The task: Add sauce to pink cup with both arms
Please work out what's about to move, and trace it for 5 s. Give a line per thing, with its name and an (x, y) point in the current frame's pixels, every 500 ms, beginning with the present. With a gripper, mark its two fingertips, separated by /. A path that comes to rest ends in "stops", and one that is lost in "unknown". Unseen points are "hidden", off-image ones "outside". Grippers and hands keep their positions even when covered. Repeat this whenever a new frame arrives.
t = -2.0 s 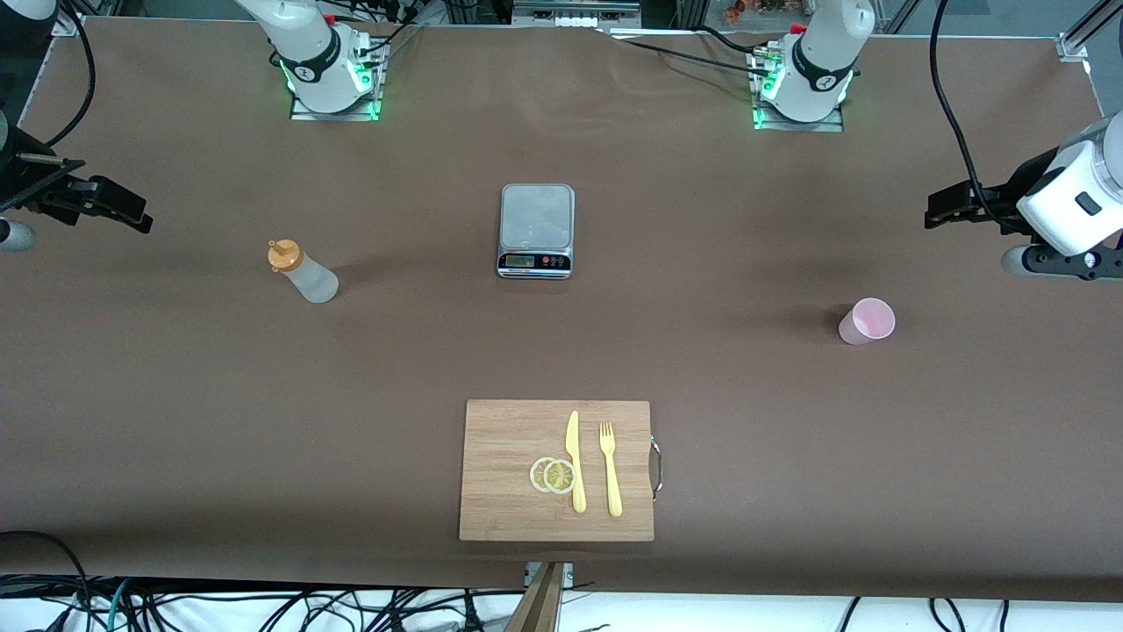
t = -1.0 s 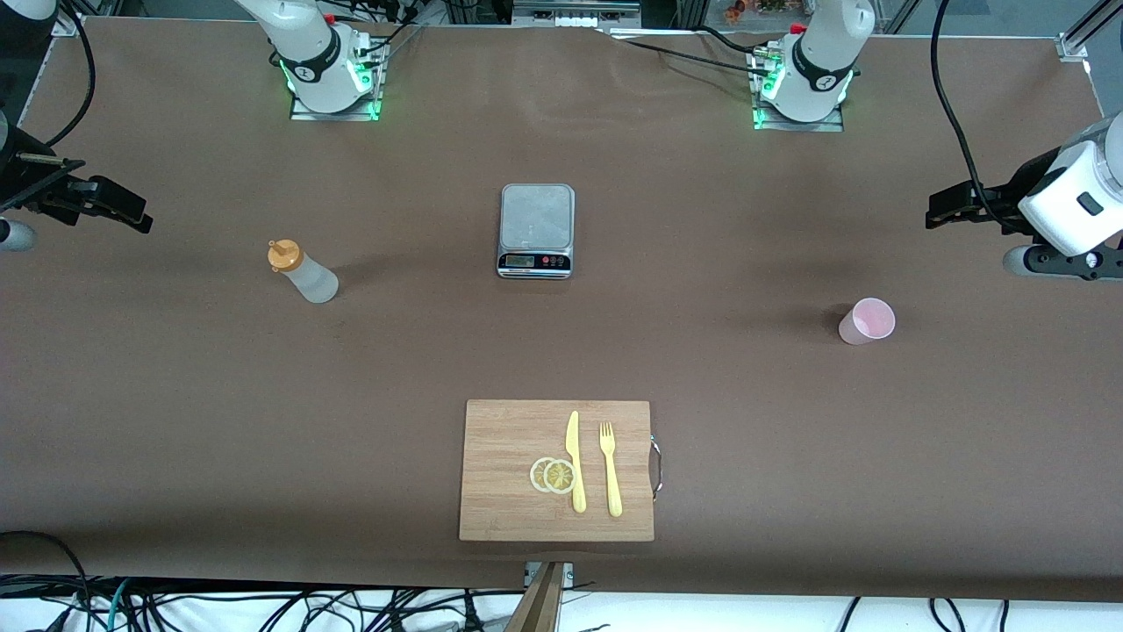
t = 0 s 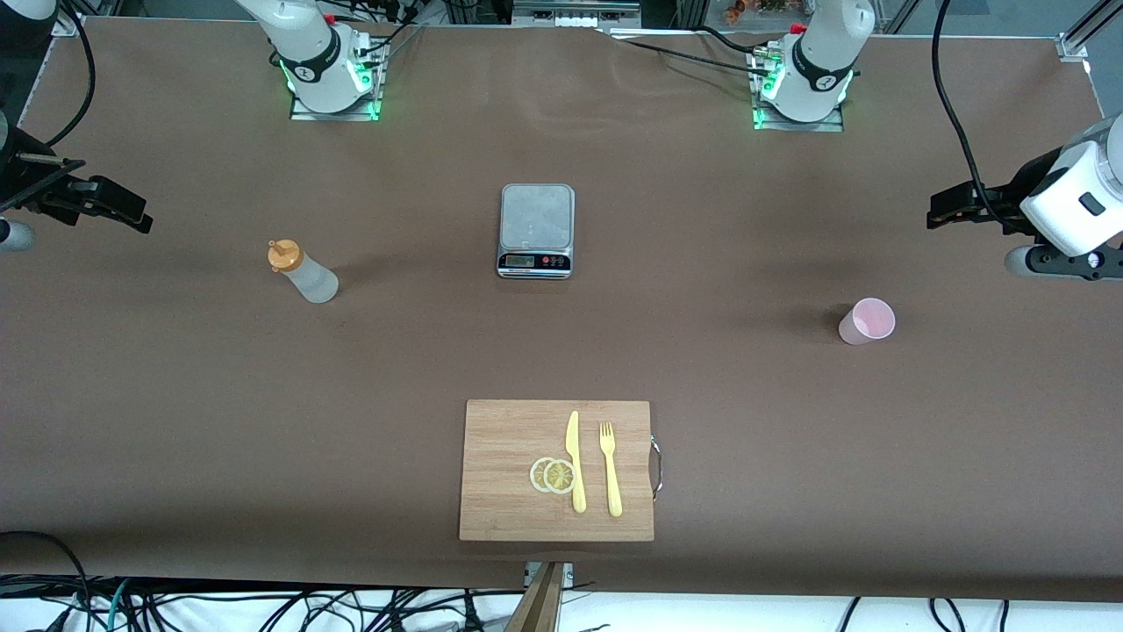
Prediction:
robot's left gripper: (931, 221)/(1000, 225) (931, 221)/(1000, 225) (931, 221)/(1000, 225) (931, 221)/(1000, 225) (937, 226)/(1005, 229) (968, 265)/(1030, 262) (913, 311)/(967, 312) (881, 315)/(930, 319) (876, 315)/(923, 321) stops

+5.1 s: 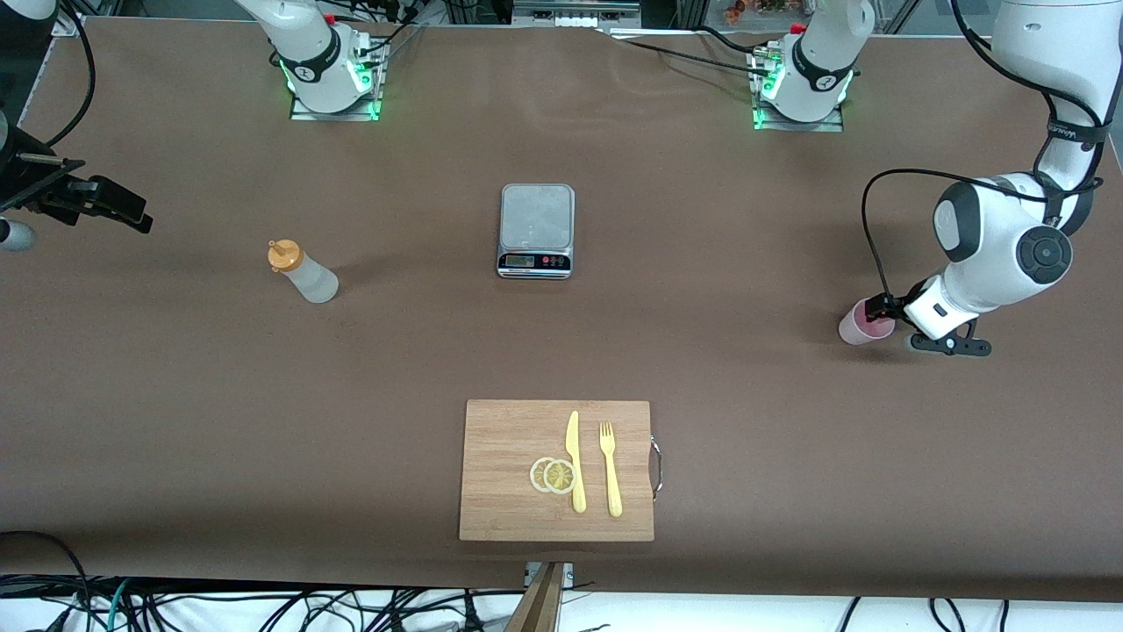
pink cup: (867, 321) (867, 321) (796, 317) (723, 312) (624, 266) hidden hidden hidden hidden hidden (539, 216)
robot's left gripper: (869, 317)/(913, 322) (880, 321)/(894, 322) (876, 329)/(878, 329) (760, 322)/(762, 323) (637, 268)/(639, 268) (572, 228)/(574, 228) (557, 220)/(558, 220) (540, 216)/(562, 223) (564, 219)/(616, 229) (759, 254)/(819, 255) (894, 227)/(960, 230)
robot's right gripper: (78, 219)/(145, 227) (79, 219)/(146, 227) (79, 219)/(146, 227) (79, 220)/(146, 227) (79, 220)/(147, 227) (79, 220)/(147, 227) (80, 221)/(147, 228) (108, 237)/(172, 242) (161, 276)/(215, 256) (185, 297)/(209, 252) (230, 296)/(231, 246)

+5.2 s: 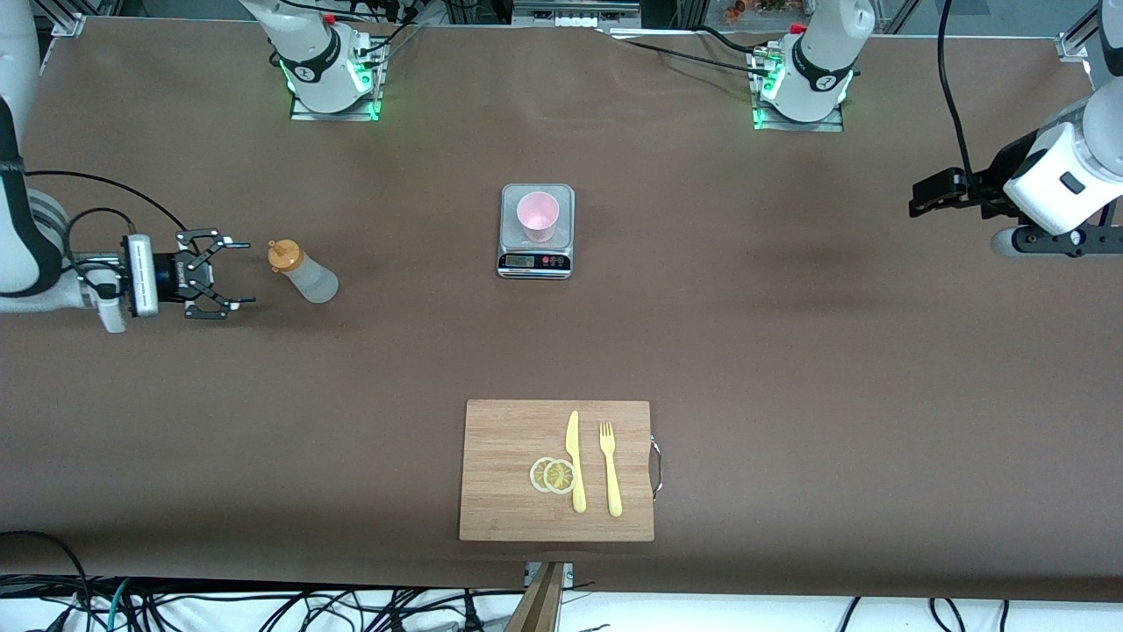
sauce bottle with orange cap: (305, 274) (305, 274) (305, 274) (309, 276) (316, 285) (346, 287) (387, 262) (442, 229) (449, 214) (456, 214) (462, 217)
robot's left gripper: (914, 209)/(979, 209) (921, 186)/(989, 186) stops
robot's right gripper: (257, 296)/(252, 247) (293, 293)/(286, 249) (312, 297)/(305, 253) (330, 298)/(322, 255) (339, 292)/(334, 271) (369, 297)/(365, 283) (392, 265)/(388, 251) (424, 240)/(422, 226) (442, 221)/(441, 206) (447, 217)/(446, 203) (457, 230)/(456, 216)

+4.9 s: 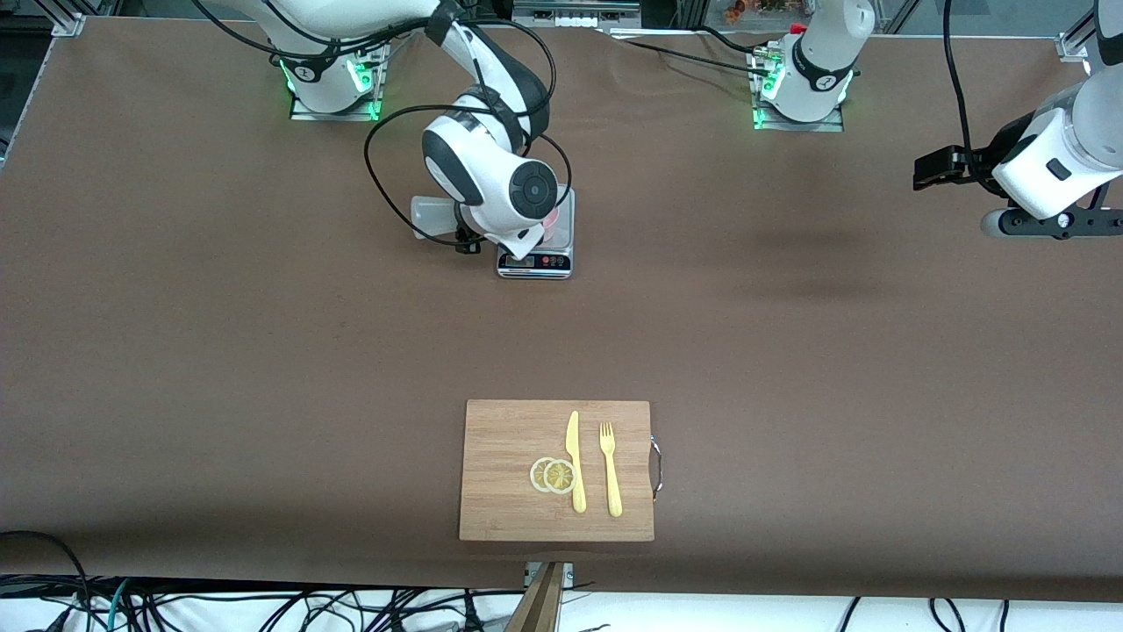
sauce bottle with orange cap: (463, 216) (460, 222) (442, 239) (379, 277) (323, 282) (316, 279) (309, 276) stops
robot's right gripper: (454, 226)/(453, 212) (458, 234)/(457, 220) (447, 259)/(445, 245) (393, 290)/(389, 275) (346, 287)/(342, 273) (337, 277)/(333, 264) (329, 284)/(321, 256) (299, 287)/(284, 243) (247, 286)/(234, 239) (209, 285)/(214, 234) (187, 276)/(223, 234)

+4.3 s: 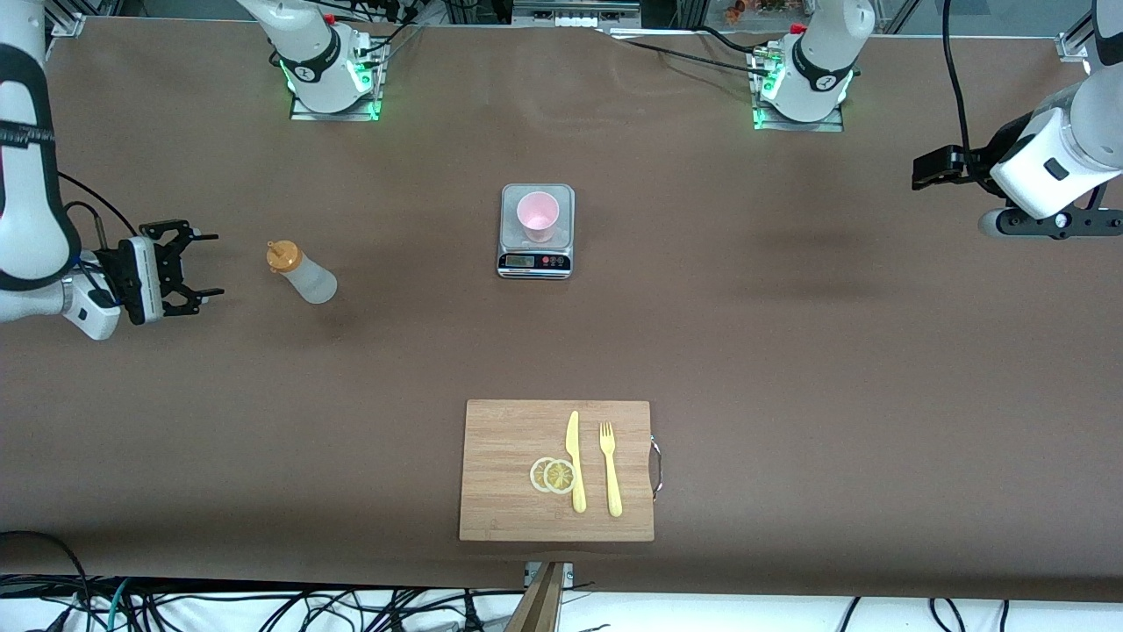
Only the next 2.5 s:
robot's right gripper: (220, 288)/(216, 238) (196, 280)/(219, 232) (164, 265)/(218, 242) (121, 251)/(186, 253) (54, 217)/(120, 228) (55, 213)/(122, 223)

